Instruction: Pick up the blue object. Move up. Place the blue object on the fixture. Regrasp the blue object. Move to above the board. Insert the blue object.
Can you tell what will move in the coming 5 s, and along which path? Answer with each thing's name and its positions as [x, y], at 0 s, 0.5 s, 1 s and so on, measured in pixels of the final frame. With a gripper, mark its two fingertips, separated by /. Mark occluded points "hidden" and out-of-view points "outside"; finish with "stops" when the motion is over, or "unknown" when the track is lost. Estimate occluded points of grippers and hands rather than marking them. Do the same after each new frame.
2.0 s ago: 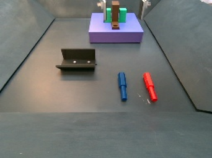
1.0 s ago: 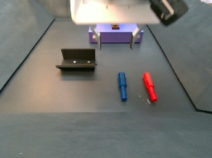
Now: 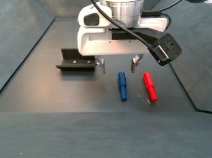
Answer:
blue peg: [123, 86] [123, 86] [123, 86] [123, 86] [122, 86] [122, 86] [124, 88] [124, 79] [126, 74] [115, 70] [102, 56]
gripper: [103, 71]/[130, 71] [105, 76]/[130, 75] [105, 78]/[131, 77] [106, 79]/[131, 78] [114, 79]/[125, 78] [114, 79]/[126, 78] [115, 81]/[126, 80] [115, 72]/[127, 71] [116, 66]/[128, 66] [106, 62]/[118, 61] [93, 48]/[106, 48]

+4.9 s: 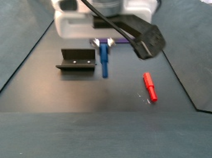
blue peg: [104, 60] [92, 40] [83, 38] [79, 40] [81, 48] [81, 50] stops
gripper: [96, 53]/[109, 53] [84, 30]/[97, 31] [77, 28]/[89, 30] [74, 33]/[84, 34] [76, 40]/[86, 41] [76, 43]/[86, 44] [75, 43]/[85, 44] [69, 43]/[92, 45] [67, 38]/[91, 40] [61, 32]/[87, 30] [59, 31]/[85, 27]

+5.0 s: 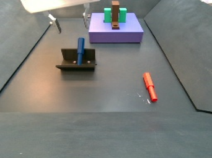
blue peg: [80, 51] [80, 51] [80, 51] [80, 51] [80, 51] [80, 51] [80, 51] [80, 50] [80, 49] [81, 50] [78, 39]
gripper: [59, 31]/[85, 27] [57, 23]/[83, 20] [61, 24]/[86, 22] [65, 25]/[90, 23] [64, 37]/[89, 35] [66, 46]/[90, 44] [67, 48]/[91, 46] [74, 47]/[84, 46] [75, 46]/[85, 45] [75, 46]/[85, 45] [72, 40]/[83, 39]

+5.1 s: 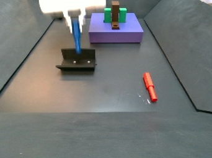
blue peg: [77, 36] [71, 1] hidden hidden hidden hidden hidden hidden hidden [114, 0] [114, 0]
gripper: [70, 30]/[81, 29] outside outside outside outside outside outside outside outside outside outside

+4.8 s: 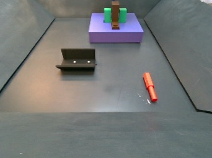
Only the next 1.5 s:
blue peg: [114, 0] [114, 1] [114, 3] [114, 5]
gripper: outside outside outside [108, 5]/[116, 4]

